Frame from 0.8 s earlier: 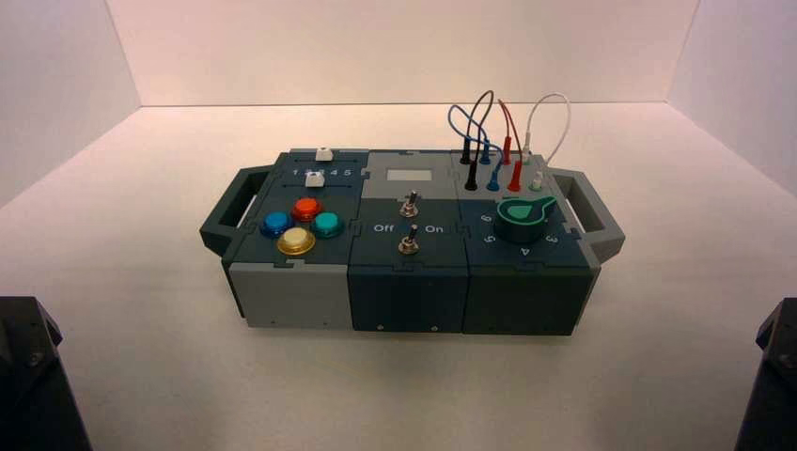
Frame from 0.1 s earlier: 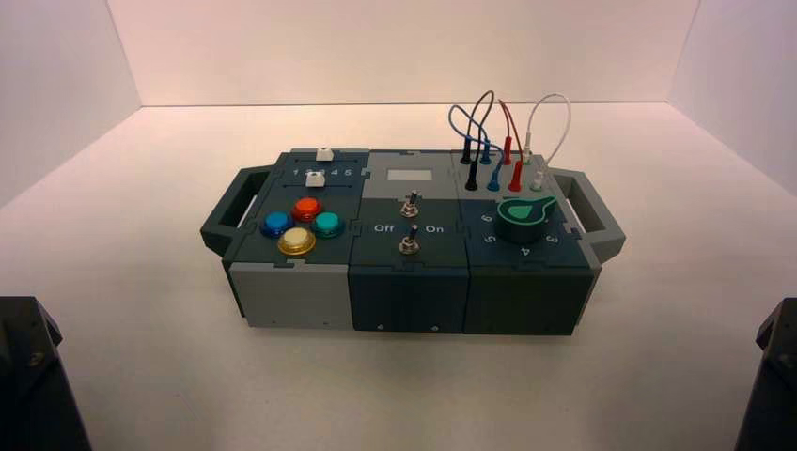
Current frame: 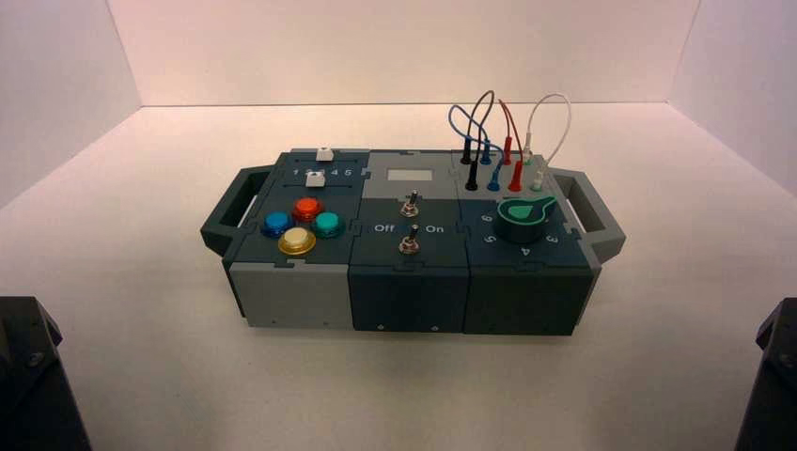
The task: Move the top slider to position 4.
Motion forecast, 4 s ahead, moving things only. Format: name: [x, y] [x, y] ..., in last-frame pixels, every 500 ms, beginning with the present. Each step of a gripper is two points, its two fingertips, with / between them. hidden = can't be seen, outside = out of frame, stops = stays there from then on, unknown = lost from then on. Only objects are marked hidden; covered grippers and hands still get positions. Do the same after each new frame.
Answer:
robot's left gripper: outside outside [245, 46]/[245, 46] [293, 117]/[293, 117] [315, 134]/[315, 134] [319, 144]/[319, 144] [325, 148]/[325, 148] [331, 150]/[332, 150] [334, 151]/[334, 151]
robot's right gripper: outside outside [612, 21]/[613, 21] [586, 53]/[586, 53] stops

